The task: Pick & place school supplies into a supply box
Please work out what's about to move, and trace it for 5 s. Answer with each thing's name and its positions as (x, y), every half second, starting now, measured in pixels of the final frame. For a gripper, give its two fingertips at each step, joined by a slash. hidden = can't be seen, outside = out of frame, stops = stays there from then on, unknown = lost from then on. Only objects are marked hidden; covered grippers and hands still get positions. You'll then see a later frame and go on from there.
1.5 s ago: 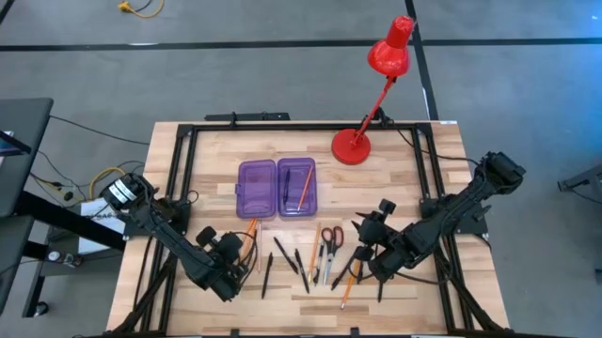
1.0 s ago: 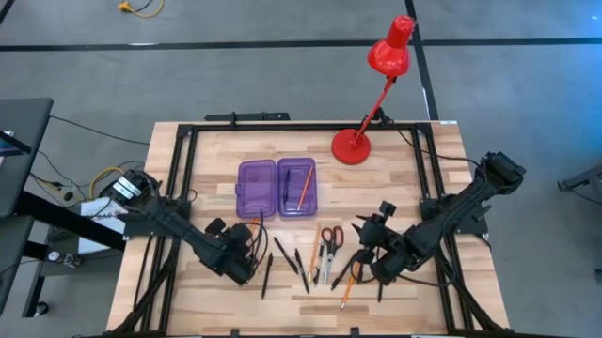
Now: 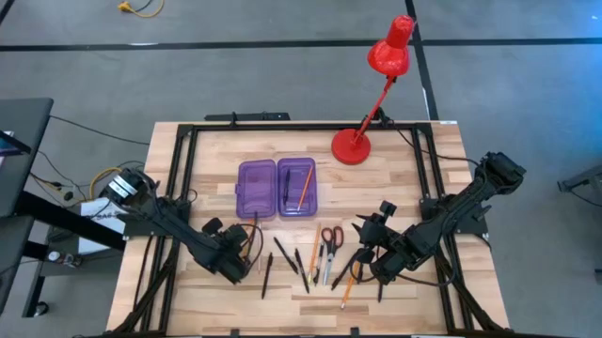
orange pencil: (245, 243) hidden hidden hidden (230, 250) (234, 246) (249, 232) (278, 200) (293, 179) (297, 183) (298, 184)
orange pencil: (250, 243) (256, 244) (262, 245) stops
robot's left gripper: (231, 242)/(233, 244) (232, 247)/(232, 247) (226, 259)/(226, 259) (224, 257)/(224, 257) (225, 251)/(225, 251) (226, 246)/(226, 246) (251, 229)/(251, 229) (273, 202)/(273, 202) (288, 186)/(288, 186) (295, 184)/(295, 184) (294, 183)/(296, 184)

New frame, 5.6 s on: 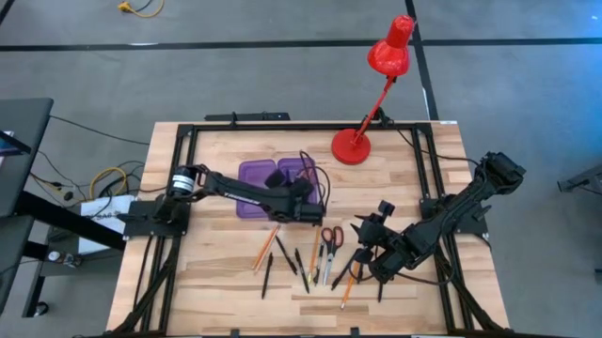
black pen: (382, 280) (382, 280) (382, 280) (382, 280) (382, 280) hidden hidden hidden hidden (383, 244) (362, 237)
robot's left gripper: (294, 184)/(298, 188) (289, 206)/(291, 211) (265, 239)/(267, 243) (260, 246)/(262, 250) (253, 243)/(255, 248) stops
robot's right gripper: (351, 223)/(354, 216) (360, 243)/(362, 236) (370, 266)/(374, 260) (379, 276)/(384, 272) (378, 282)/(384, 279) (378, 275)/(384, 273) (381, 278)/(386, 274) (381, 273)/(381, 273) (380, 257)/(380, 257) (381, 239)/(381, 239) (352, 236)/(352, 236)

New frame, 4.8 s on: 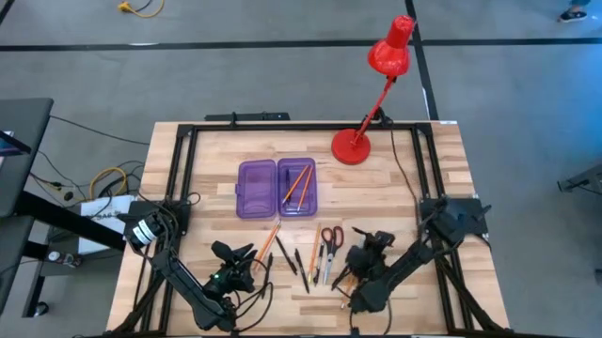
black pen: (373, 238) (347, 237) (344, 229) (323, 201) (309, 184) stops
robot's left gripper: (253, 244)/(255, 248) (251, 244)/(254, 248) (251, 244)/(254, 248) (249, 243)/(251, 248) (248, 243)/(251, 247) (248, 243)/(251, 248) (248, 243)/(251, 248) (247, 242)/(249, 246) (252, 247)/(254, 252) (252, 252)/(253, 257) (256, 258)/(255, 262)
robot's right gripper: (368, 234)/(368, 234) (345, 232)/(345, 232) (341, 224)/(341, 224) (318, 198)/(318, 198) (295, 180)/(295, 180) (290, 181)/(291, 180) (287, 182)/(292, 177) (301, 205)/(304, 196) (338, 245)/(338, 237) (363, 259)/(360, 253) (363, 260)/(361, 253)

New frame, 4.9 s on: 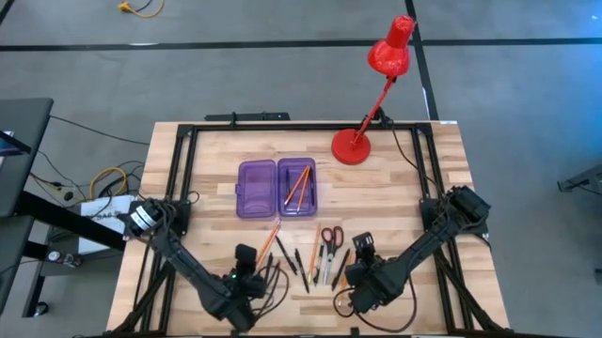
orange pencil: (266, 245) (266, 245) (266, 245) (263, 245) (258, 245) (251, 246) (246, 247) (243, 247) (241, 246) (236, 241) (234, 242)
robot's left gripper: (256, 261)/(255, 266) (263, 239)/(262, 243) (267, 244)/(267, 248) (263, 244)/(263, 248) (250, 246)/(250, 250) (237, 258)/(237, 262) (249, 245)/(250, 249) (244, 244)/(246, 248) (244, 244)/(246, 248) (235, 233)/(237, 237) (234, 235)/(236, 239)

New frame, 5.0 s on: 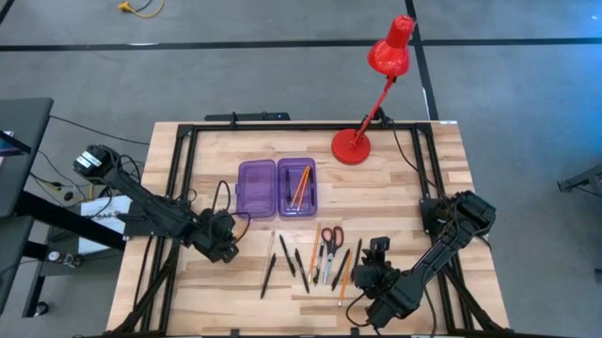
orange pencil: (234, 242) hidden hidden (227, 248) (227, 253) hidden hidden (240, 251) (262, 230) (291, 204) (294, 195)
robot's left gripper: (234, 235)/(236, 238) (239, 234)/(241, 237) (237, 239)/(239, 242) (232, 249)/(233, 252) (231, 254)/(231, 256) (230, 253)/(230, 253) (227, 246)/(227, 246) (239, 249)/(239, 249) (255, 237)/(255, 237) (288, 208)/(288, 208) (297, 184)/(297, 184)

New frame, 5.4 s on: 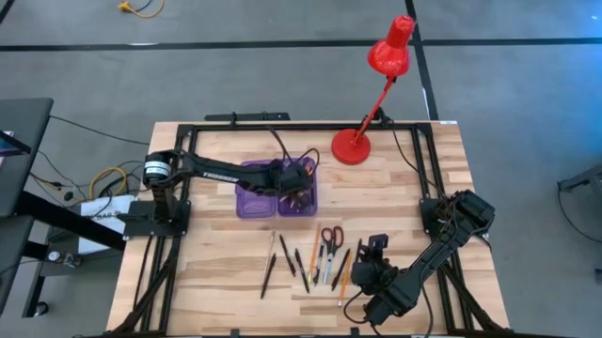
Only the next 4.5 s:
black pen: (357, 260) (357, 260) (357, 260) (357, 260) hidden hidden hidden hidden hidden (371, 252)
robot's left gripper: (300, 184)/(300, 184) (294, 185)/(297, 188) (294, 195)/(296, 200) (270, 225)/(272, 231) (250, 241)/(253, 248) (246, 246)/(248, 252) stops
robot's right gripper: (360, 252)/(361, 245) (360, 251)/(360, 244) (360, 251)/(361, 244) (360, 259)/(360, 252) (351, 256)/(355, 249) (353, 260)/(359, 256) (355, 260)/(361, 257) (359, 267)/(365, 264) (366, 270)/(366, 270) (373, 260)/(373, 260)

